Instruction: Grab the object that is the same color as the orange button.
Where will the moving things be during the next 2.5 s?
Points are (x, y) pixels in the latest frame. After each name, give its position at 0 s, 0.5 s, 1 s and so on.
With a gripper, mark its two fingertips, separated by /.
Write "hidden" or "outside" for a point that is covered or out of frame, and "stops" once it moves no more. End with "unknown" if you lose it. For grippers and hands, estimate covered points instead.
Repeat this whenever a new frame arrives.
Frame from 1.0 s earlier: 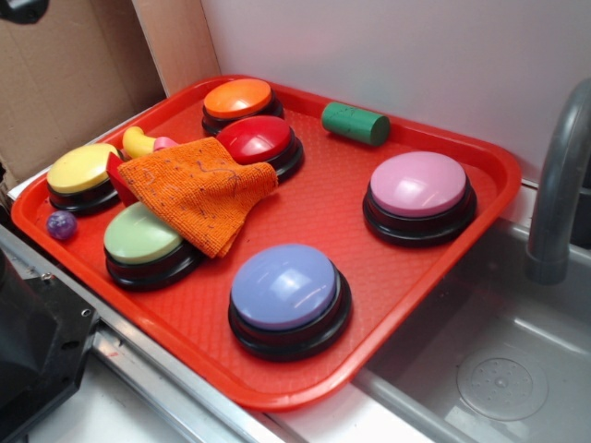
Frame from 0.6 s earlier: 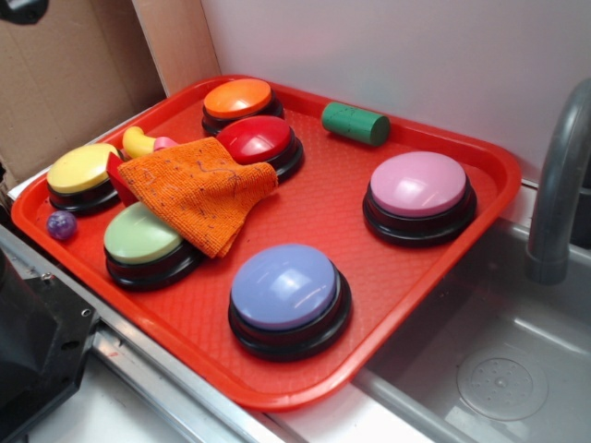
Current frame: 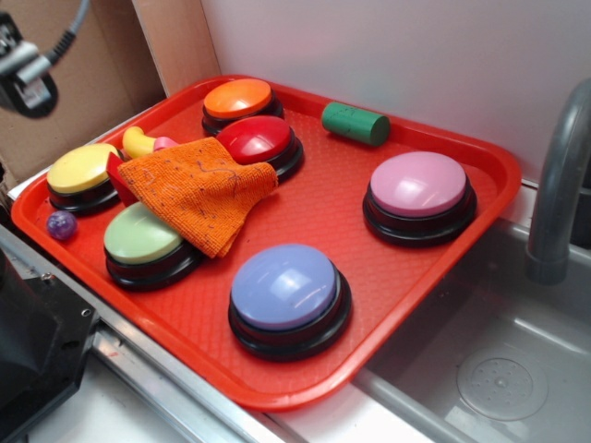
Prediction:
orange cloth: (199, 190) (199, 190) (199, 190) (199, 189) (197, 186) (181, 161)
robot's right gripper: (2, 93)/(47, 107) (62, 154)/(116, 163) (120, 191)/(181, 194) (151, 201)/(197, 202) (157, 177)/(178, 181) (151, 124)/(164, 131)

